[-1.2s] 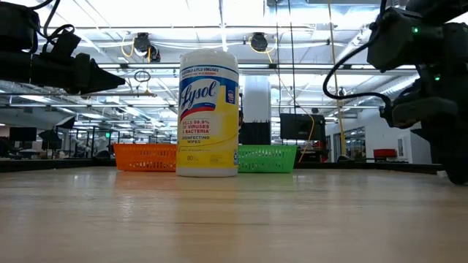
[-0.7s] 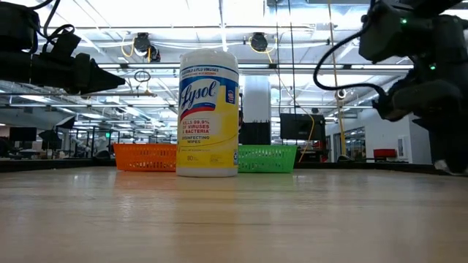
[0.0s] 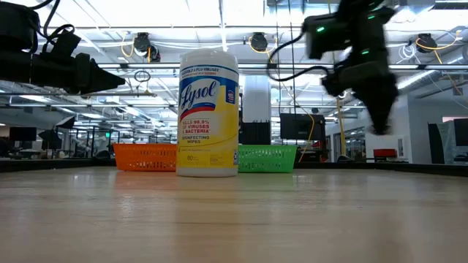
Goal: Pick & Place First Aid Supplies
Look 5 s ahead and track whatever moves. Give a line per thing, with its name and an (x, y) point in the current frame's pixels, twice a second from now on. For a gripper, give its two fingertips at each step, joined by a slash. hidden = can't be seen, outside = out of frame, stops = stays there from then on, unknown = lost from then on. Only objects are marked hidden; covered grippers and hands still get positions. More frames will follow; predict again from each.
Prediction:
small white first aid packet: (379, 130) (330, 135) (280, 139) hidden hidden hidden hidden hidden hidden hidden hidden
robot's right gripper: (381, 129)/(381, 129) (304, 130)/(304, 130) (273, 138)/(273, 138) (262, 141)/(261, 140) (256, 128)/(257, 127) (267, 93)/(270, 90) (307, 82)/(313, 89) (341, 114)/(345, 120) (347, 111)/(349, 114) (348, 94)/(350, 98) (351, 76)/(353, 82)

